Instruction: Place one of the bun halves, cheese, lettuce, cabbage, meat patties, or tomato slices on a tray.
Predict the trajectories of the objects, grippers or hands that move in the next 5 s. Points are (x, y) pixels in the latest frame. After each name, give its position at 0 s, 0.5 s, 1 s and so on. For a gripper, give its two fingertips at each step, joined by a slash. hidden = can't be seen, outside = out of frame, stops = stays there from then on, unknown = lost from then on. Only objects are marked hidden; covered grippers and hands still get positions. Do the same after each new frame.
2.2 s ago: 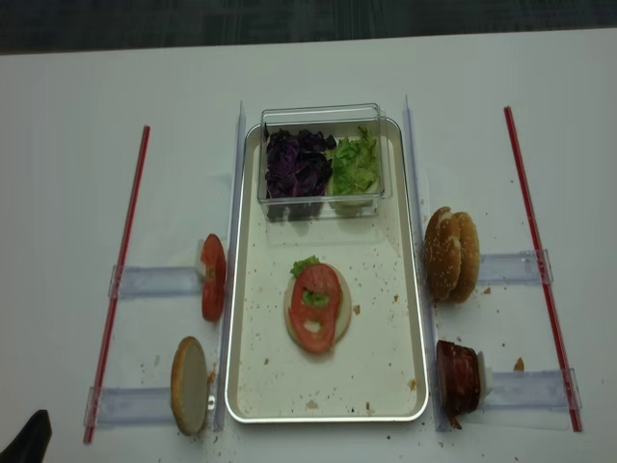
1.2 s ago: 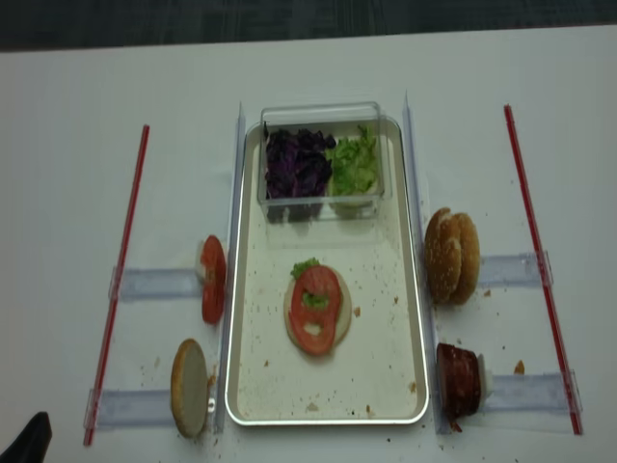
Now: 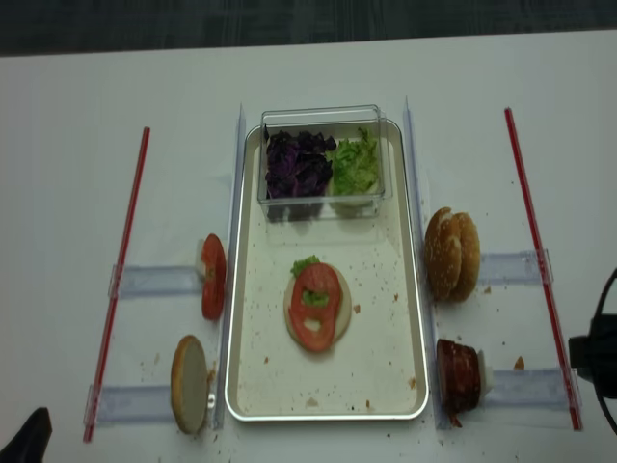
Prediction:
right gripper: (585, 380)/(615, 384) (564, 366)/(615, 371) (556, 361)/(615, 366) (548, 364)/(609, 367) (520, 369)/(582, 369) (478, 388)/(538, 385) (435, 407)/(494, 401) (423, 400)/(481, 397) (419, 394)/(479, 392) (416, 397)/(476, 393) (423, 394)/(469, 391)

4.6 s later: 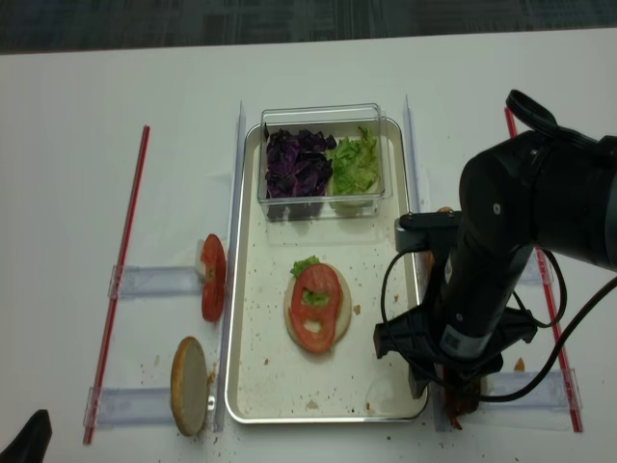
round pink meat slice: (444, 376) (444, 376) (444, 376) (444, 376) (444, 373) (445, 368) (447, 364) (444, 360) (436, 355) (425, 348) (364, 325)
right gripper: (415, 397)/(475, 394) (424, 393)/(467, 390) (433, 388)/(459, 387) (442, 383)/(451, 383) (442, 379)/(451, 379) (443, 374)/(452, 374) (445, 370)/(454, 370) (443, 364)/(452, 365) (433, 358)/(443, 359) (422, 350)/(431, 353) (361, 329)/(370, 333)

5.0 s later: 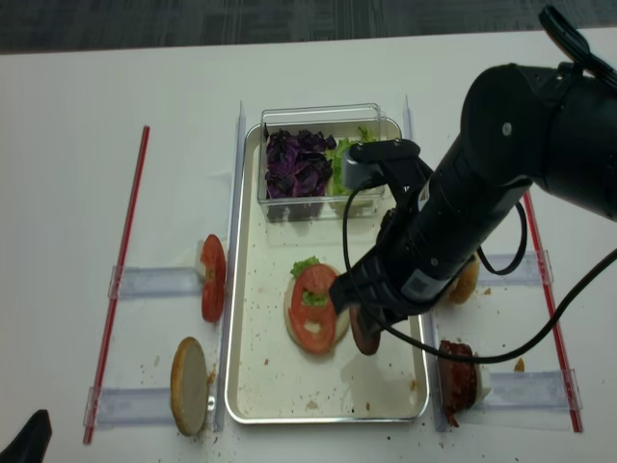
round pink meat slice: (364, 325) (331, 303) (319, 293) (306, 284) (298, 273) (303, 274) (309, 281) (309, 293) (313, 294) (315, 294) (317, 296)
right gripper: (361, 329)/(370, 333) (326, 301)/(334, 310) (317, 293)/(324, 304) (308, 285)/(313, 297) (301, 274)/(306, 285) (305, 275)/(310, 286) (311, 282)/(316, 293) (311, 293)/(315, 304) (314, 294)/(318, 305) (316, 293)/(321, 304) (308, 290)/(328, 306)

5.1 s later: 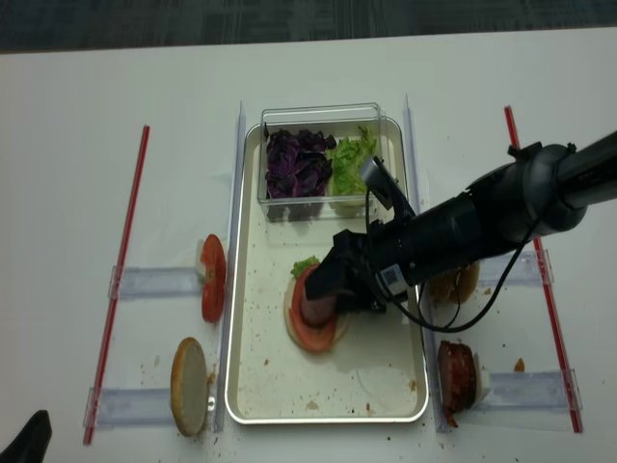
right gripper: (306, 288)/(330, 307) (303, 284)/(332, 307) (314, 274)/(343, 294) (323, 268)/(353, 285) (331, 264)/(364, 276) (358, 237)/(395, 237) (385, 210)/(425, 197) (422, 201)/(470, 174) (459, 192)/(513, 159) (492, 178)/(549, 155) (525, 163)/(585, 151)

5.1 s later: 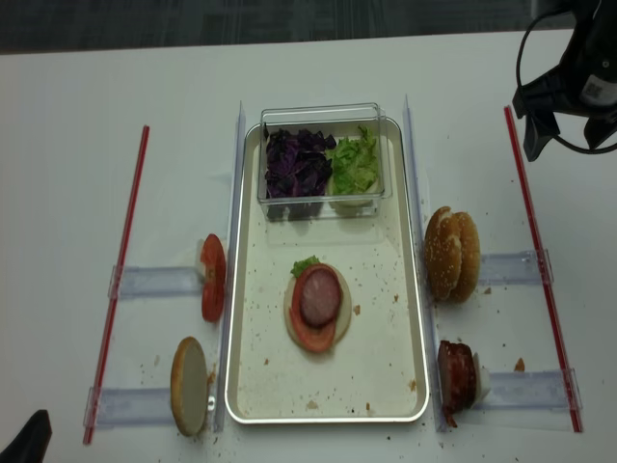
right gripper: (530, 161)/(591, 150) (533, 165)/(595, 154) (554, 187)/(609, 179) (573, 214)/(615, 209) outside outside outside outside outside outside outside

